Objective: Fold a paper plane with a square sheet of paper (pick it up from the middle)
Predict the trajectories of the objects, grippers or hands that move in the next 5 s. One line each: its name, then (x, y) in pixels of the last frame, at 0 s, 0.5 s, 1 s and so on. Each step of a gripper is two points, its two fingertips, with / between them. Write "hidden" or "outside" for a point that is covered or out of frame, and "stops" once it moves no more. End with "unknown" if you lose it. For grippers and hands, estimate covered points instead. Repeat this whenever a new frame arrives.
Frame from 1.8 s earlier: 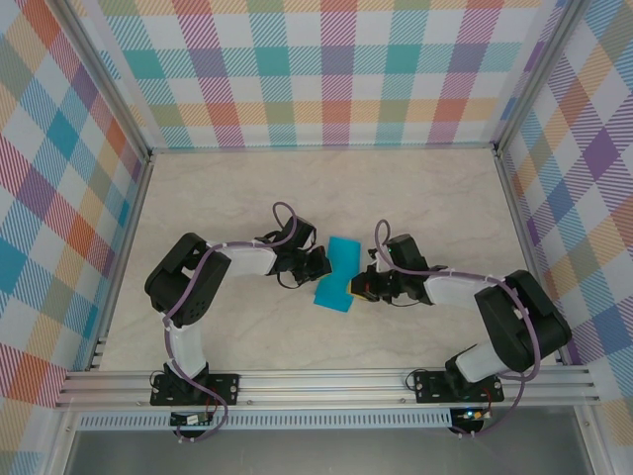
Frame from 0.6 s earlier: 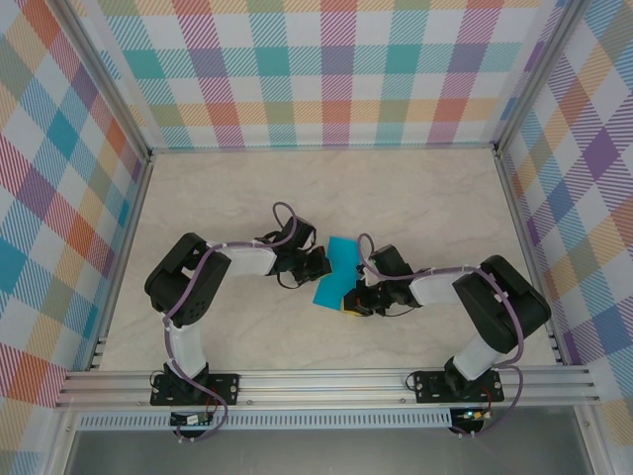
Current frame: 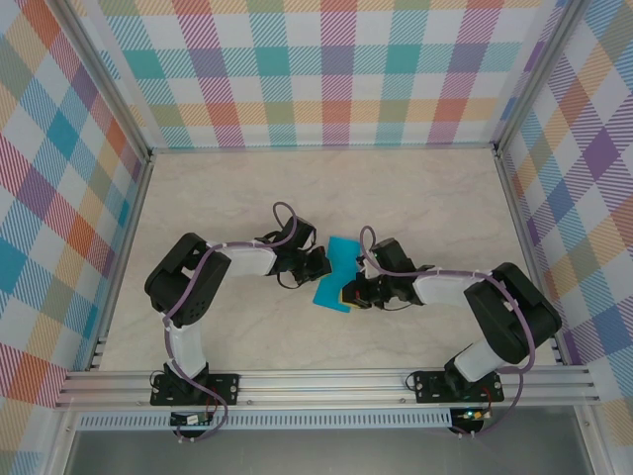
robot's right gripper: (340, 301)/(340, 301) (343, 310)/(343, 310) (336, 286)/(336, 286) (341, 297)/(341, 297) (342, 281)/(342, 281) (344, 287)/(344, 287) (345, 267)/(345, 267) (351, 275)/(351, 275) (351, 262)/(351, 262) (355, 265)/(355, 265) (355, 250)/(355, 250)

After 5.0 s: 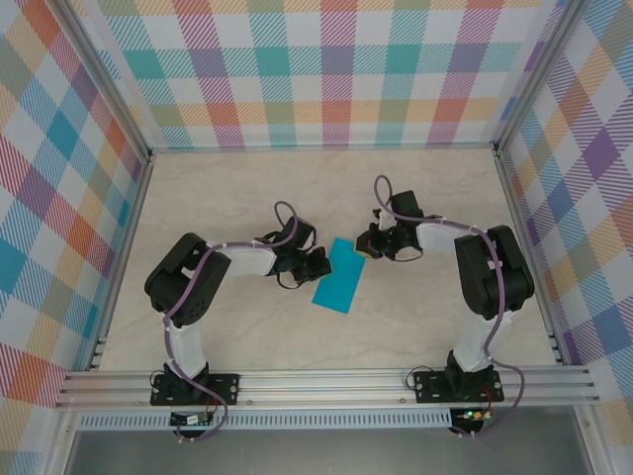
robot's right gripper: (355, 250)/(355, 250) (358, 258)/(358, 258) (361, 245)/(361, 245) (362, 252)/(362, 252) (362, 247)/(362, 247) (363, 250)/(363, 250) (363, 243)/(363, 243) (364, 250)/(364, 250) (366, 242)/(366, 242) (349, 275)/(349, 275) (349, 295)/(349, 295)

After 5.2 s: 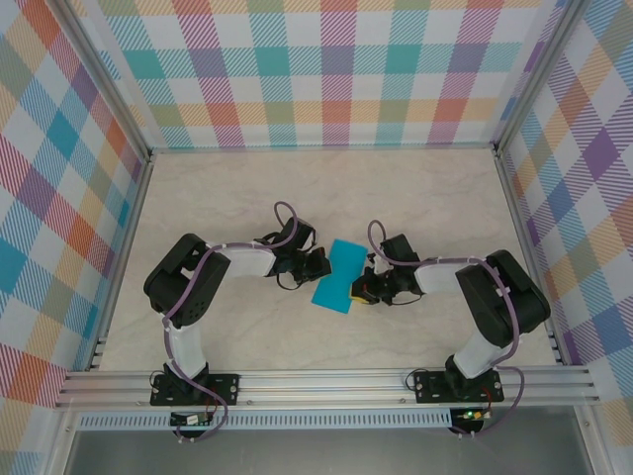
robot's left gripper: (329, 273)/(329, 273) (329, 273)/(329, 273) (329, 274)/(329, 274) (316, 277)/(318, 276) (310, 277)/(320, 271) (311, 281)/(322, 275) (314, 281)/(325, 274) (316, 282)/(327, 275) (320, 279)/(328, 275) (320, 281)/(327, 275) (324, 277)/(328, 274)
robot's right gripper: (350, 296)/(350, 296) (342, 301)/(342, 301) (344, 309)/(344, 309) (349, 311)/(349, 311) (350, 292)/(355, 294) stops

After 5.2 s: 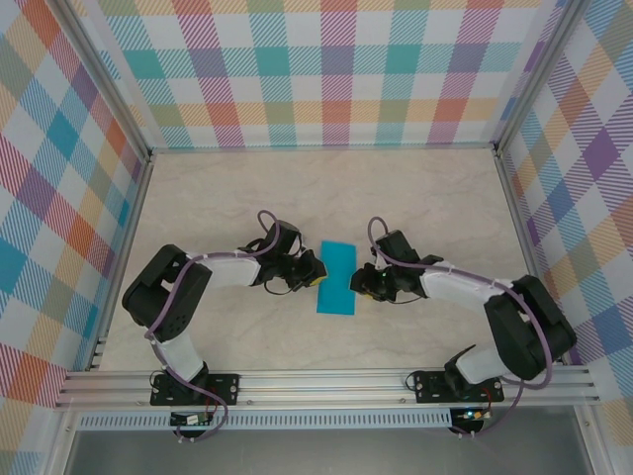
robot's left gripper: (325, 276)/(326, 275) (323, 275)/(323, 275) (323, 274)/(323, 274) (326, 271)/(326, 271) (324, 274)/(324, 274) (324, 275)/(324, 275) (325, 273)/(325, 273) (325, 274)/(325, 274) (324, 275)/(324, 274) (298, 280)/(309, 273) (316, 297)/(321, 295)
robot's right gripper: (352, 288)/(359, 291) (369, 269)/(393, 278) (369, 278)/(395, 291) (370, 266)/(396, 282) (359, 275)/(379, 283) (321, 315)/(344, 303) (312, 304)/(333, 293) (320, 302)/(332, 296) (331, 298)/(331, 298) (341, 297)/(341, 297) (348, 292)/(348, 292)

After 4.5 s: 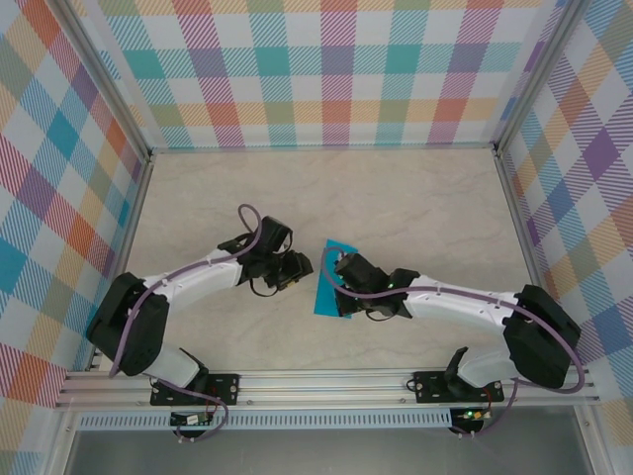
robot's left gripper: (298, 279)/(310, 273) (315, 296)/(320, 294) (324, 302)/(326, 302) (320, 303)/(321, 303) stops
robot's right gripper: (341, 298)/(341, 298) (348, 293)/(348, 293) stops

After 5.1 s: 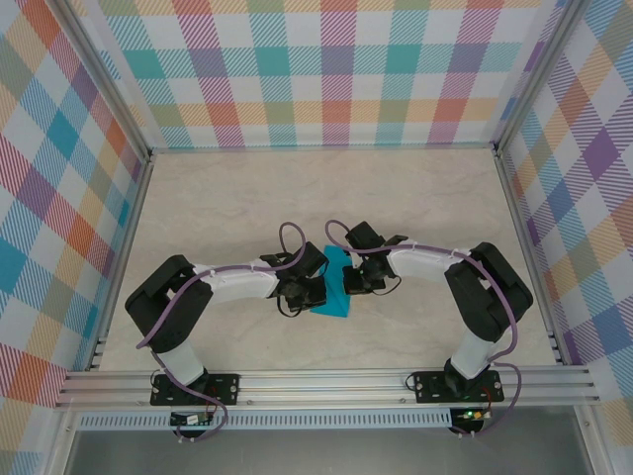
robot's left gripper: (319, 303)/(320, 303) (313, 278)/(313, 278) (328, 275)/(328, 275) (333, 283)/(333, 283) stops
robot's right gripper: (349, 290)/(349, 290) (349, 290)/(349, 290) (349, 290)/(349, 290) (349, 290)/(349, 290) (346, 289)/(352, 289) (340, 283)/(342, 284) (333, 296)/(334, 296) (335, 299)/(336, 300) (338, 304)/(340, 305) (338, 302)/(341, 303) (336, 311)/(338, 311)

